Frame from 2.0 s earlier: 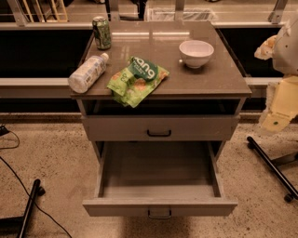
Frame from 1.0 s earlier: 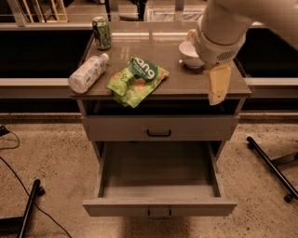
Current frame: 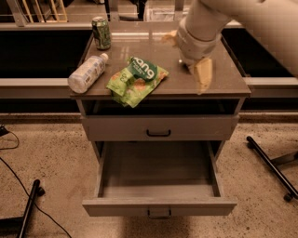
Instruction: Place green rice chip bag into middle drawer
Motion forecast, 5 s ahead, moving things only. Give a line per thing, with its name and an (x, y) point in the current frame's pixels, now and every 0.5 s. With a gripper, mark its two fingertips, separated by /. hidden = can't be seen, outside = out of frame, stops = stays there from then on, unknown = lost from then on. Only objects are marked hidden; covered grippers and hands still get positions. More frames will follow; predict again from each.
green rice chip bag: (137, 81) (137, 81) (137, 81) (135, 82) (133, 82) (151, 86) (164, 92) (165, 92) (167, 93) (172, 94) (176, 95)
robot gripper: (162, 40)/(200, 93) (140, 51)/(185, 91) (126, 61)/(166, 93) (128, 68)/(155, 91) (130, 74)/(143, 89) (146, 78)/(159, 91) (160, 86)/(172, 98) (161, 86)/(173, 98) (162, 87)/(175, 99) (166, 88)/(178, 100) (171, 89)/(182, 101)

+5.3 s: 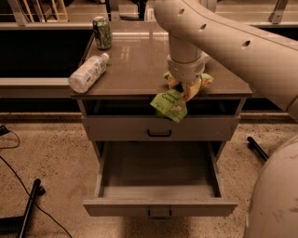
green rice chip bag: (179, 96) (201, 112) (210, 131) (205, 151) (203, 150) (191, 161) (184, 164) (181, 165) (180, 158) (176, 153) (173, 166)
robot gripper: (174, 89)/(184, 102) (196, 105)/(204, 118) (207, 123)/(213, 137) (203, 144)/(207, 157) (200, 141)/(203, 156) (191, 153)/(193, 168) (185, 156)/(185, 171) (181, 156)/(181, 171) (181, 151)/(179, 165) (179, 148)/(178, 161) (176, 159)/(175, 173)

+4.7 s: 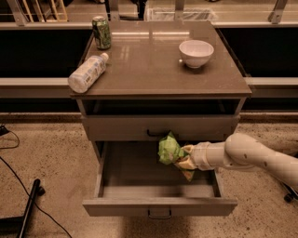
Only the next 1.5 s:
green rice chip bag: (175, 155) (173, 167) (172, 171) (167, 180)
robot gripper: (178, 152)/(177, 164) (176, 160)/(174, 174) (175, 163)/(174, 178) (172, 163)/(171, 181)

